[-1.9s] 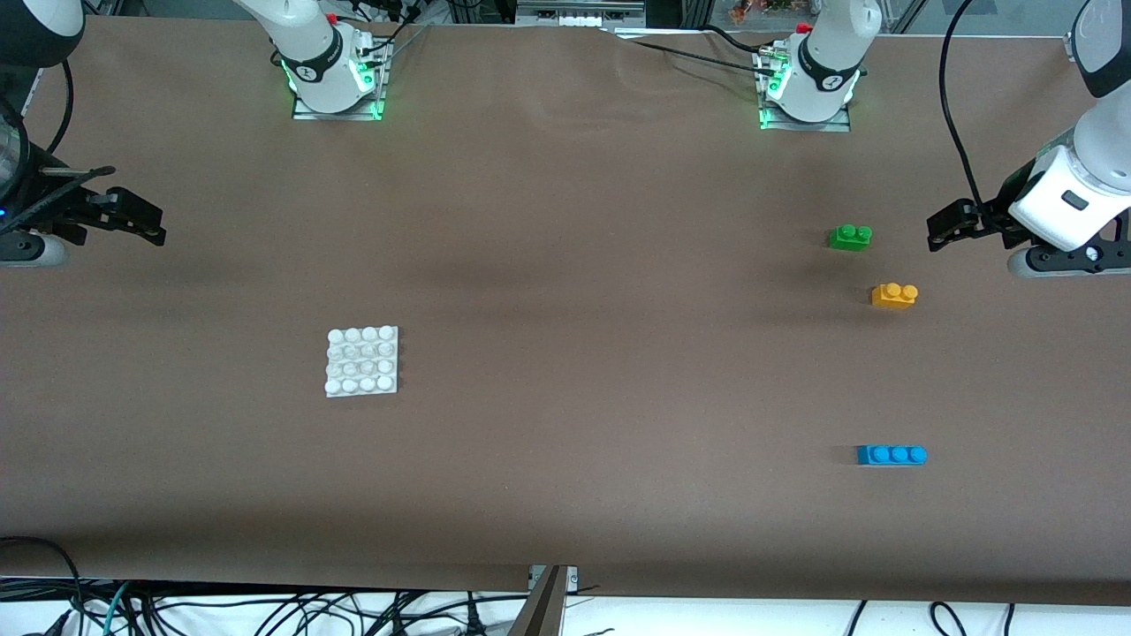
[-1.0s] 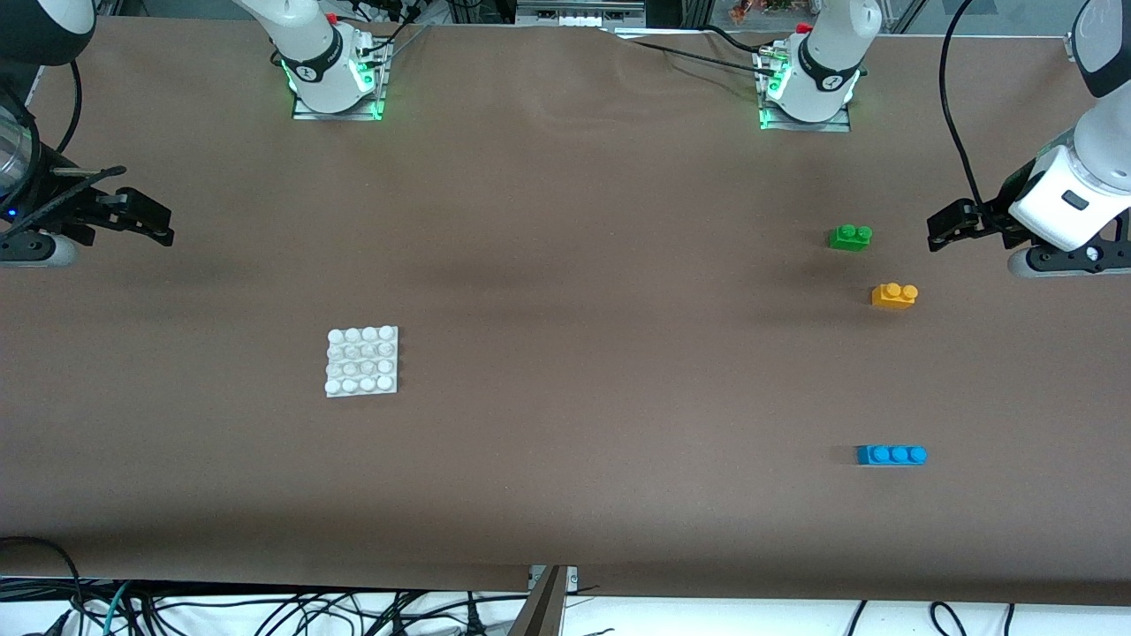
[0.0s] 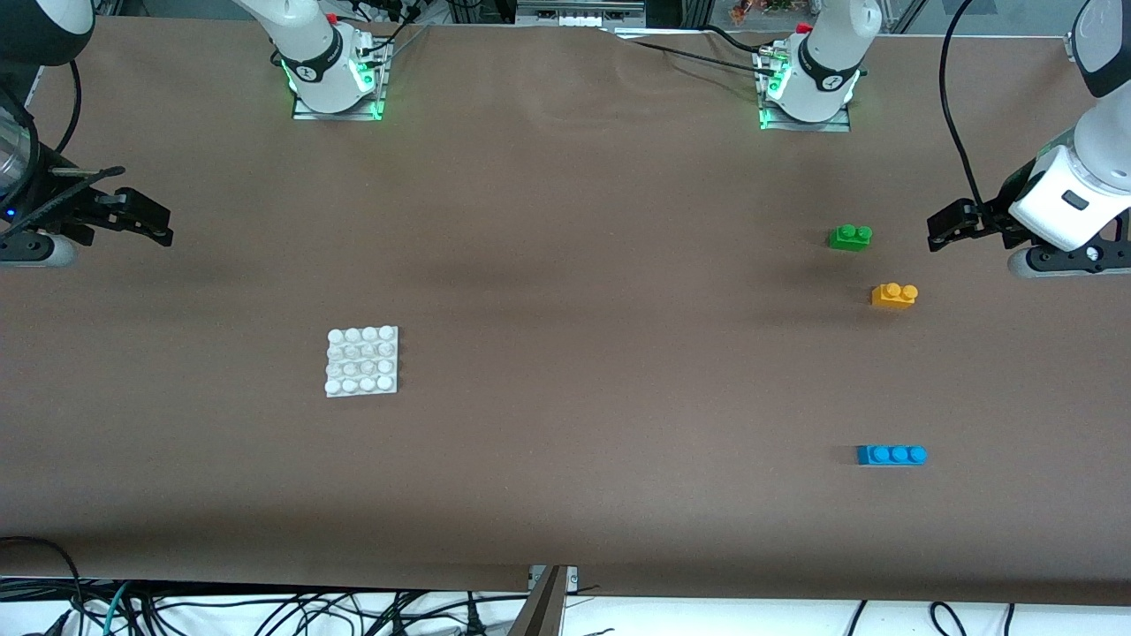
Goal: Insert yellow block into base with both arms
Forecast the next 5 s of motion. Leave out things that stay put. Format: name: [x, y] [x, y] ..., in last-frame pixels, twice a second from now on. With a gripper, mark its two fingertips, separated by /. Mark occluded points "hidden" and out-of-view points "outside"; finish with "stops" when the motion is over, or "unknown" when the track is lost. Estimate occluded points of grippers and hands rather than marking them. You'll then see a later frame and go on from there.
robot's right gripper: [95, 239]/[166, 240] [94, 244]/[165, 245] [98, 246]/[168, 246] [102, 247]/[172, 246] [121, 252]/[190, 250] [155, 270]/[220, 267] [210, 312]/[270, 307] [268, 350]/[318, 348] [291, 360]/[336, 361] [306, 359]/[348, 363] [318, 361]/[359, 365]

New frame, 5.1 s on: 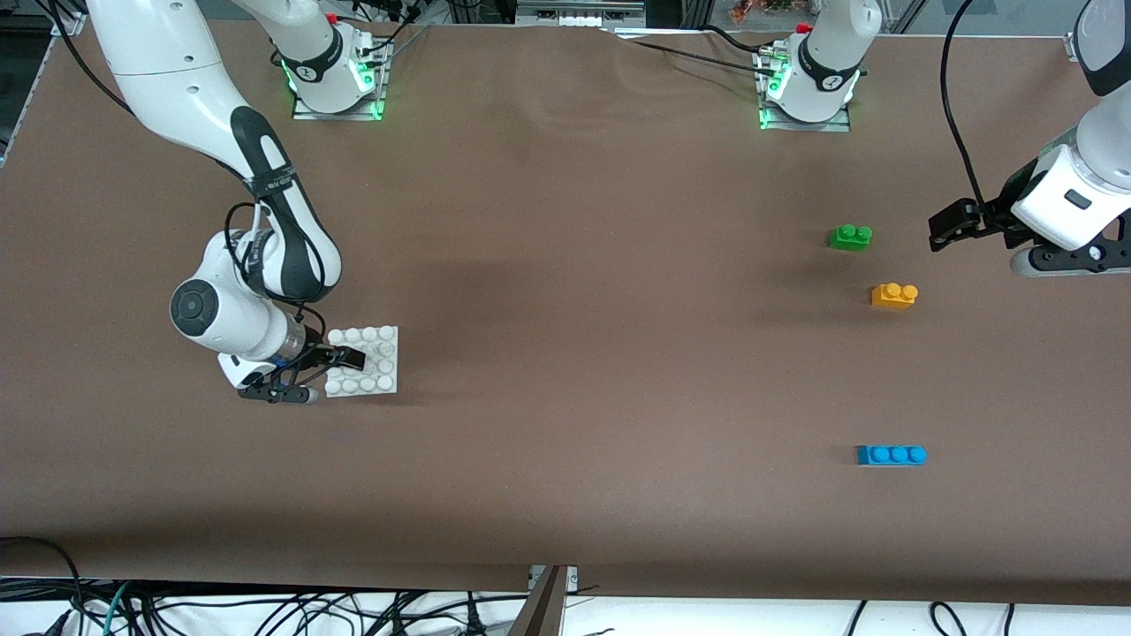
white studded base: [362, 360] [362, 360] [359, 360] [393, 359] [432, 355] [491, 352] [548, 348] [585, 336] [610, 326] [619, 322] [622, 320]
robot's right gripper: [318, 362]/[359, 365] [321, 363]/[359, 365] [327, 364]/[356, 366] [362, 363]/[391, 364] [400, 359]/[429, 361] [457, 354]/[487, 357] [517, 348]/[547, 352] [557, 334]/[586, 336] [583, 323]/[611, 325] [591, 320]/[619, 323] [566, 342]/[604, 349]

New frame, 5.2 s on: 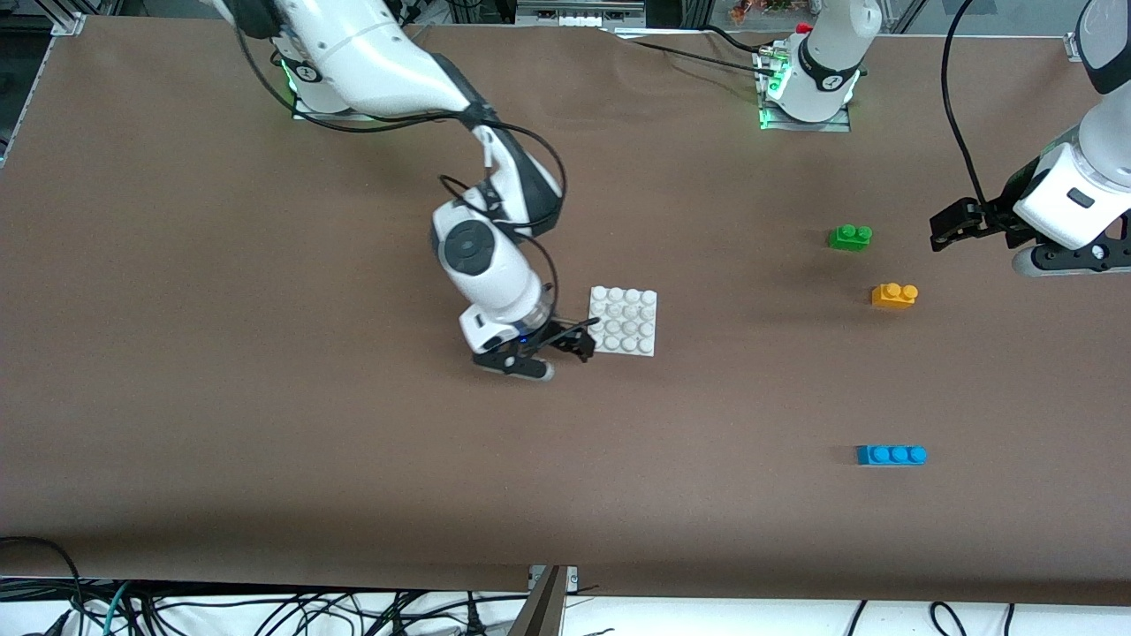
robot's left gripper: [936, 244]/[1005, 240] [934, 247]/[1003, 243] [929, 247]/[996, 244] [929, 246]/[997, 243] [939, 244]/[1005, 245] [947, 264]/[1006, 270] [901, 293]/[952, 299] [889, 300]/[936, 306] [878, 293]/[923, 300] [882, 294]/[911, 299] [884, 288]/[914, 294]
robot's right gripper: [537, 348]/[582, 357] [404, 346]/[452, 351] [249, 289]/[305, 292] [166, 254]/[227, 257] [149, 245]/[214, 247] [133, 244]/[201, 247] [117, 239]/[187, 243] stops

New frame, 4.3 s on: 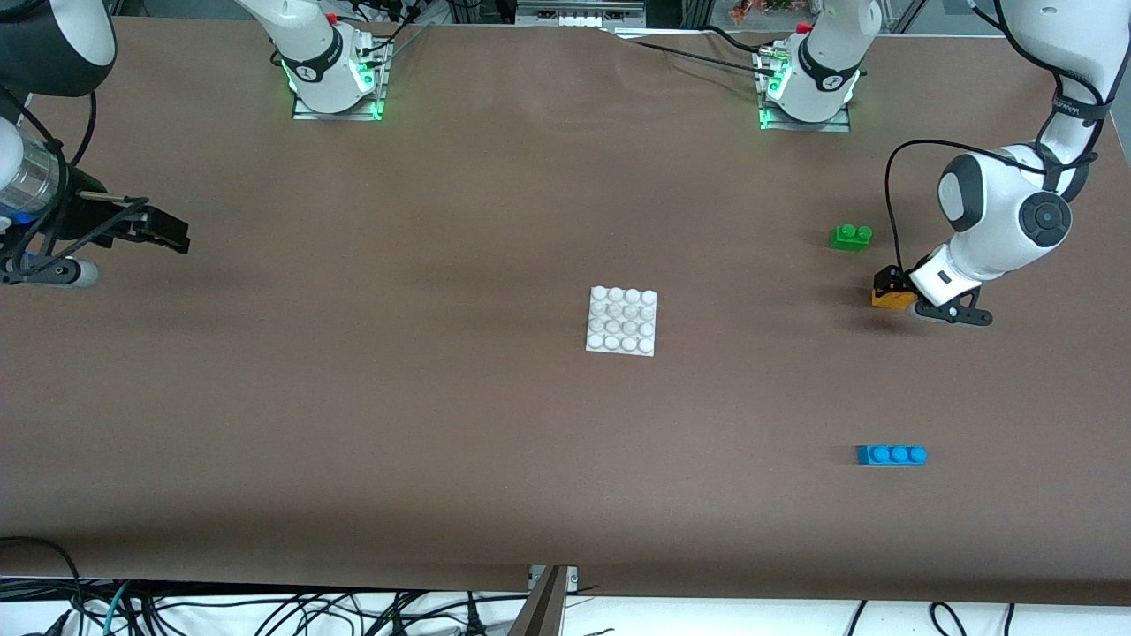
yellow block: [894, 295] [887, 285] [879, 276] [826, 264] hidden hidden hidden hidden hidden hidden hidden
robot's left gripper: [878, 293]/[919, 299] [882, 293]/[911, 298] [890, 281]/[921, 287] [814, 261]/[851, 268] [684, 260]/[718, 267] [639, 290]/[671, 295] [611, 302]/[641, 306] [610, 305]/[640, 309] [609, 306]/[639, 310] [614, 310]/[662, 315] [689, 268]/[749, 265]

